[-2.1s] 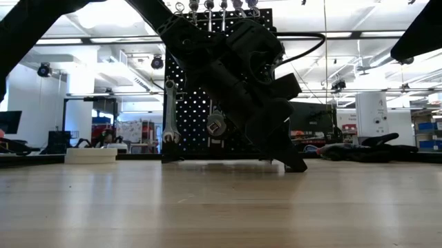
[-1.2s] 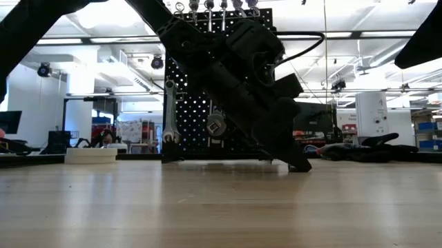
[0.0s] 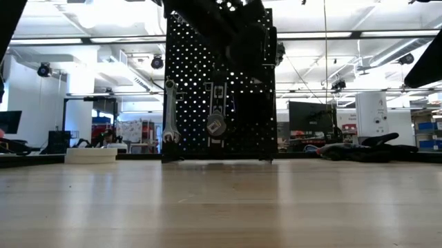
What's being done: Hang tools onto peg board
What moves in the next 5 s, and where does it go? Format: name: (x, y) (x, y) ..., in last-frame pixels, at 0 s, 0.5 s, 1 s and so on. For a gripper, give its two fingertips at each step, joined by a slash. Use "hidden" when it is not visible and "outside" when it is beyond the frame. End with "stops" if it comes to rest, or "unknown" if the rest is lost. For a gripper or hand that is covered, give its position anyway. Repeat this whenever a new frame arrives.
robot's left gripper: (261, 80)/(263, 81) (254, 79)/(257, 80) (247, 72)/(255, 76) (257, 51)/(264, 53) (246, 63)/(252, 66) (232, 83)/(237, 90) (224, 91)/(228, 97) (186, 47)/(189, 48) (159, 45)/(163, 42) (161, 66)/(165, 64) (145, 37)/(149, 31)
robot's right gripper: (409, 84)/(409, 84) (409, 84)/(409, 84) outside outside outside outside outside (419, 144)/(420, 145) (280, 91)/(282, 91) (243, 82)/(245, 82) (240, 70)/(249, 73)

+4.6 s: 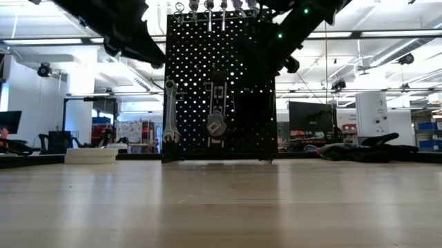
black pegboard with tools: (220, 85) (220, 85) (220, 85) (220, 85) (217, 86) (215, 88) (214, 89) (213, 88) (216, 84) (227, 75) (233, 70)
robot's left gripper: (160, 63)/(165, 60) (141, 37)/(146, 31) (148, 51)/(158, 44) (156, 65)/(163, 61) (170, 81)/(176, 77) (174, 86)/(178, 82) (174, 83)/(178, 81) (175, 82)/(177, 80) (177, 82)/(178, 79) (174, 75)/(175, 70) (176, 75)/(178, 70)
robot's right gripper: (244, 84)/(247, 85) (241, 60)/(250, 65) (287, 20)/(292, 28) outside/(290, 9) (270, 27)/(271, 37) (267, 31)/(271, 37) (258, 42)/(261, 48) (253, 47)/(253, 49) (259, 43)/(259, 46) (275, 33)/(275, 37) (277, 25)/(276, 29)

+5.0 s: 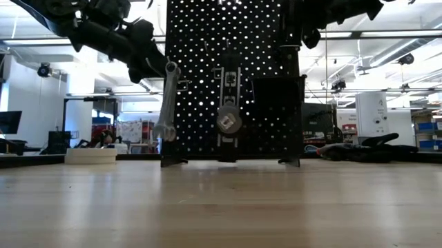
black pegboard with tools: (233, 70) (229, 66) (225, 62) stops
robot's left gripper: (176, 75)/(178, 70) (167, 70)/(169, 65) (158, 64)/(159, 59) (142, 32)/(143, 25) outside outside outside outside outside outside outside
robot's right gripper: (277, 25)/(276, 29) (277, 19)/(276, 24) (279, 19)/(277, 30) outside/(293, 10) outside/(311, 2) outside outside outside outside outside outside

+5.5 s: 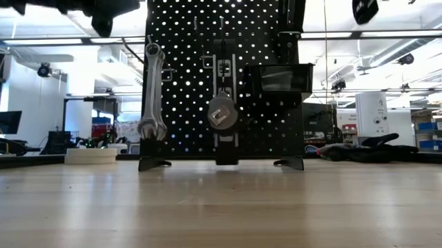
robot's left gripper: (140, 9)/(140, 8) (134, 32)/(134, 32) (132, 48)/(132, 48) (131, 59)/(131, 59) (127, 69)/(127, 69) (119, 62)/(119, 62) (113, 68)/(113, 68) (115, 76)/(115, 76) (116, 76)/(116, 76) (116, 79)/(116, 79) (117, 83)/(117, 83)
robot's right gripper: outside (332, 13)/(332, 13) (333, 26)/(333, 26) (335, 43)/(335, 43) (336, 59)/(336, 59) (340, 43)/(340, 43) (349, 36)/(349, 36) (346, 47)/(346, 47) stops

